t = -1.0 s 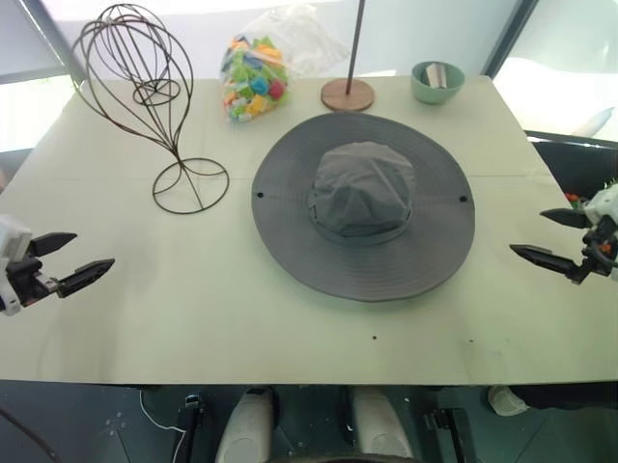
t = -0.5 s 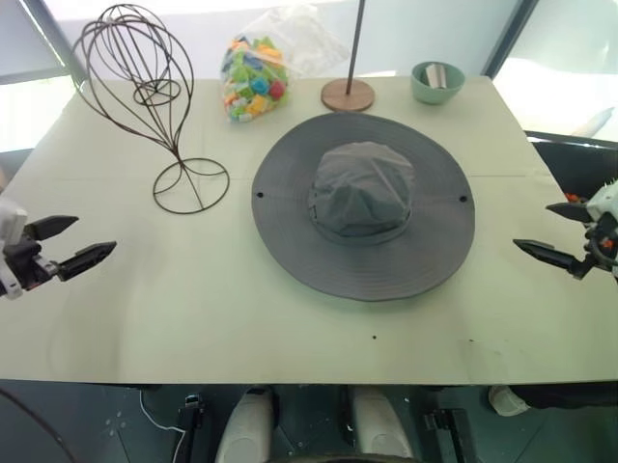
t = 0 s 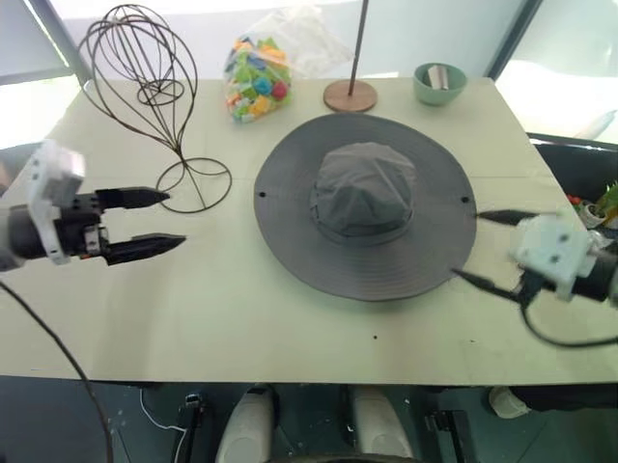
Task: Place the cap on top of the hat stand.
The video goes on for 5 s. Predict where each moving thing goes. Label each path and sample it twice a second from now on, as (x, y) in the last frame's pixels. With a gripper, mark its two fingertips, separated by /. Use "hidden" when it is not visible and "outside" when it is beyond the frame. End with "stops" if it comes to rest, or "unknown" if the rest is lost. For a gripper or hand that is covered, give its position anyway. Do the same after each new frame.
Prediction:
gray wide-brimmed hat: (363, 205) (363, 205) (353, 204) (354, 197) (350, 120) (311, 21) (272, 9) (175, 1) (102, 22) (90, 77) (94, 113)
left gripper: (171, 196)/(186, 237) (221, 202)/(225, 248) (224, 188)/(230, 233) (224, 186)/(231, 230) (179, 135)/(193, 174) (79, 75)/(105, 106) (58, 78)/(86, 105) outside outside outside outside
right gripper: (475, 214)/(450, 269) (436, 257)/(421, 299) (404, 223)/(390, 273) (392, 245)/(394, 251) (404, 142)/(404, 146) (388, 0)/(388, 4) (375, 0)/(375, 3) outside outside (143, 88)/(145, 95) (157, 115)/(159, 122)

